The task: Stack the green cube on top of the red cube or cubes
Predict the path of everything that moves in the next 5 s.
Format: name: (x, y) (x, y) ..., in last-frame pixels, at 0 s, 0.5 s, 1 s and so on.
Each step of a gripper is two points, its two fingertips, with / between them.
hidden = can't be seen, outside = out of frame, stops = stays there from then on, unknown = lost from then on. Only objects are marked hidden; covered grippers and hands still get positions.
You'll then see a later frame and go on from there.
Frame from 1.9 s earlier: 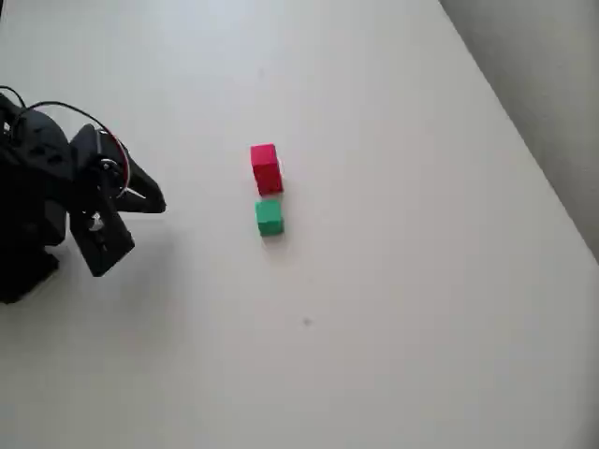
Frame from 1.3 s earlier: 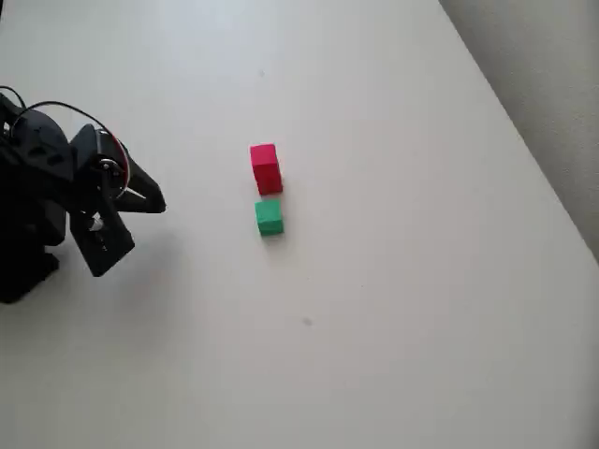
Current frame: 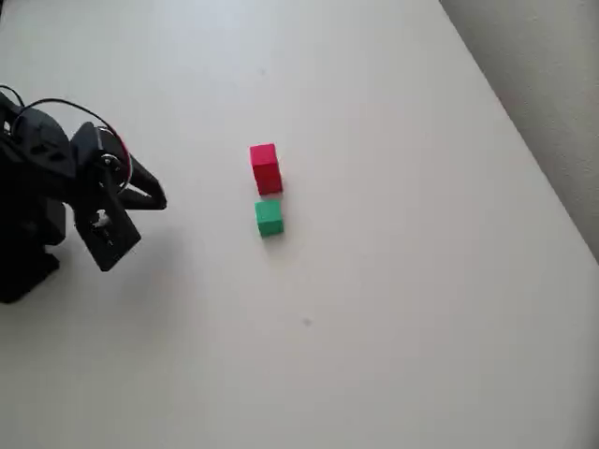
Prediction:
green cube: (270, 218) (270, 218) (270, 218) (270, 218) (268, 214) (266, 184) (258, 142) (259, 139) (260, 138) (261, 147) (260, 145)
black robot gripper: (164, 209)/(167, 203) (197, 205)/(220, 187) (230, 207)/(272, 181) (252, 222)/(296, 206) (255, 220)/(286, 211) (254, 191)/(282, 183) (246, 148)/(276, 141) stops

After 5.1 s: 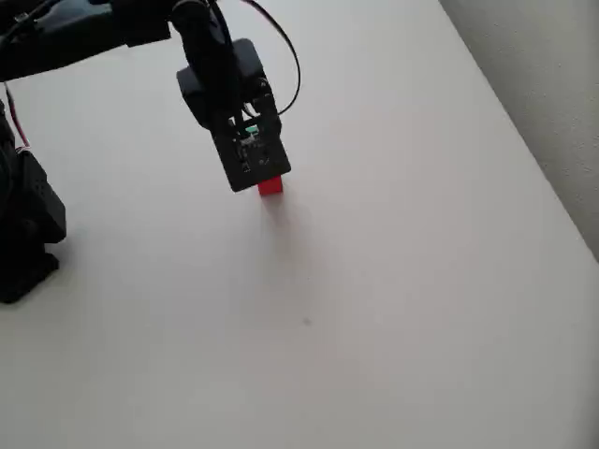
black robot gripper: (247, 147)/(277, 138) (247, 147)/(286, 138) (236, 124)/(282, 108) (161, 51)/(183, 28) (159, 114)/(174, 98) (157, 177)/(165, 168) (156, 215)/(160, 210) stops

